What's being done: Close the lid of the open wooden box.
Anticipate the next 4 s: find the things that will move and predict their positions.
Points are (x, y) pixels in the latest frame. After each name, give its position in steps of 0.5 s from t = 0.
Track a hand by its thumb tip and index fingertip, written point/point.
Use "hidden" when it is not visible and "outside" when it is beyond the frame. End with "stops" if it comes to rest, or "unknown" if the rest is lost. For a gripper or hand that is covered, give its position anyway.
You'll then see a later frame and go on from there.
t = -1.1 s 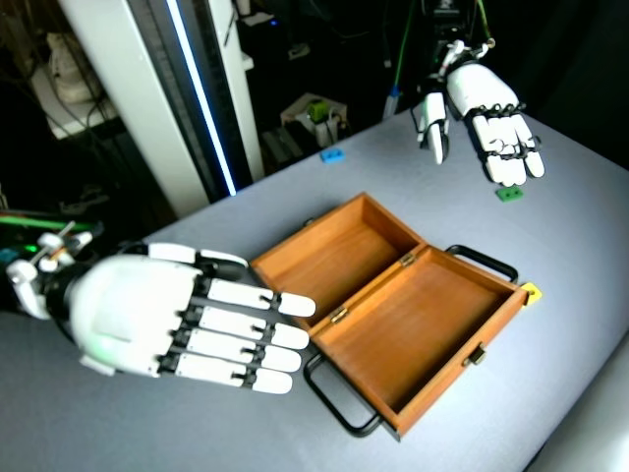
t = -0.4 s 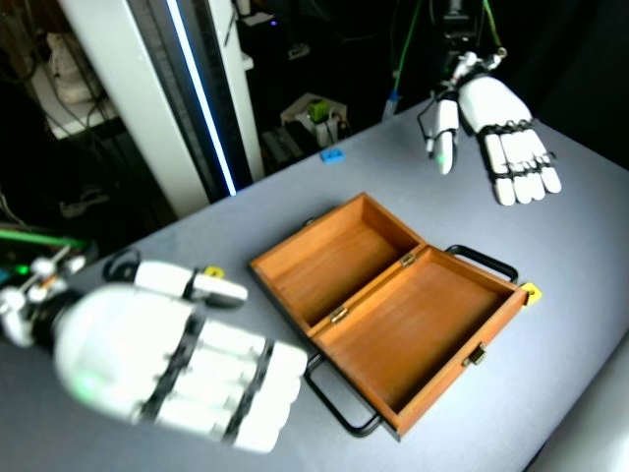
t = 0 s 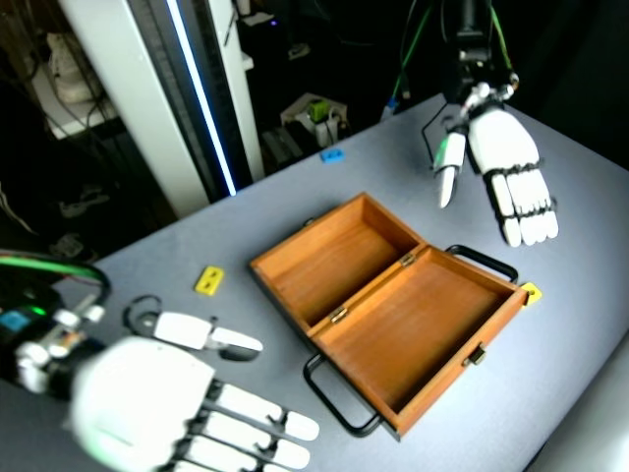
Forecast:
wooden box lid: (418, 329) (418, 329) (418, 329) (416, 327) (376, 255) (362, 239) (354, 242) (349, 246) (347, 251)
left robot hand: (260, 348)/(317, 430) (282, 366)/(337, 443) (292, 369)/(347, 439) (293, 360)/(344, 431) (299, 305)/(369, 367) (277, 273)/(345, 330) (256, 267)/(324, 319) (250, 270)/(317, 318) (247, 272)/(310, 320)
right robot hand: (442, 206)/(514, 245) (444, 225)/(512, 267) (431, 236)/(495, 278) (434, 231)/(501, 274) (434, 176)/(491, 246) (427, 160)/(487, 214) (417, 164)/(470, 203) (412, 170)/(460, 204) (409, 174)/(454, 207)

